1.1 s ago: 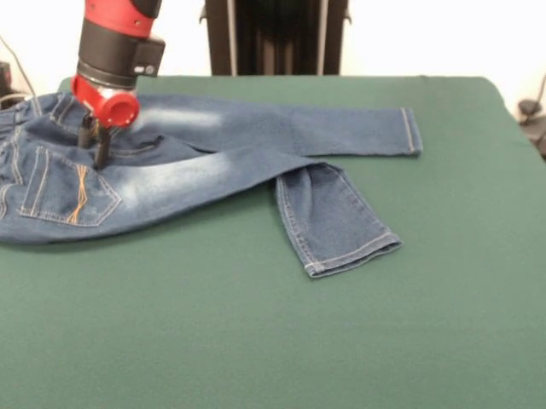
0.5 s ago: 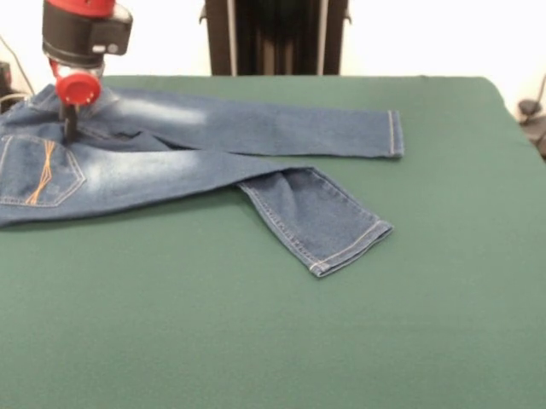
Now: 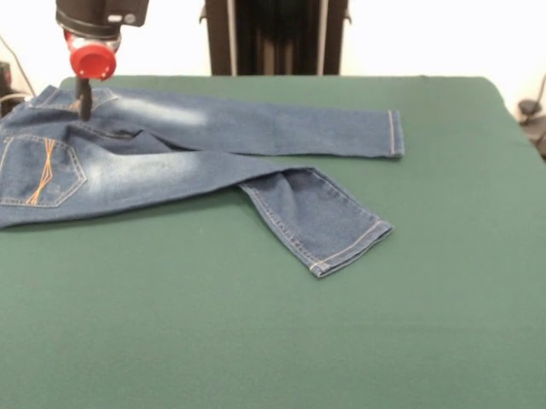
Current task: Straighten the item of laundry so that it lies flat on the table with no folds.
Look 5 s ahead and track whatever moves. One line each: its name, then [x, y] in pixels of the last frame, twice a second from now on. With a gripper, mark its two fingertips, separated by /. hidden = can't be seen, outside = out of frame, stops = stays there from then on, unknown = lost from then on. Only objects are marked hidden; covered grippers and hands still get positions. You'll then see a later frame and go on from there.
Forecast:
gripper: [85, 119]/[82, 103] [98, 114]/[96, 98] [144, 133]/[141, 117] [207, 158]/[202, 141] [215, 162]/[212, 145] [242, 161]/[237, 144] [326, 145]/[313, 128] [332, 155]/[320, 137] [189, 180]/[191, 163] [132, 180]/[142, 164] [150, 164]/[158, 148]

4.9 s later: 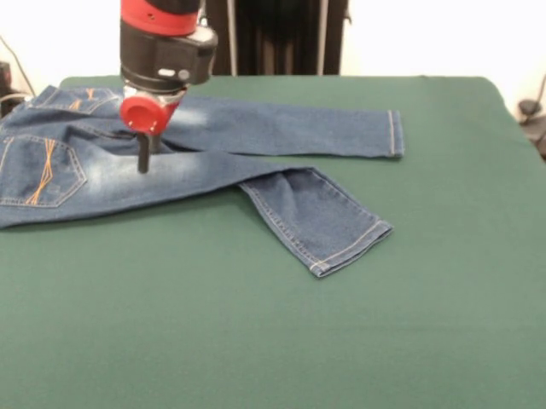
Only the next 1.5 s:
gripper: [144, 170]/[153, 154] [191, 141]/[191, 125] [234, 142]/[229, 125] [229, 145]/[227, 128]

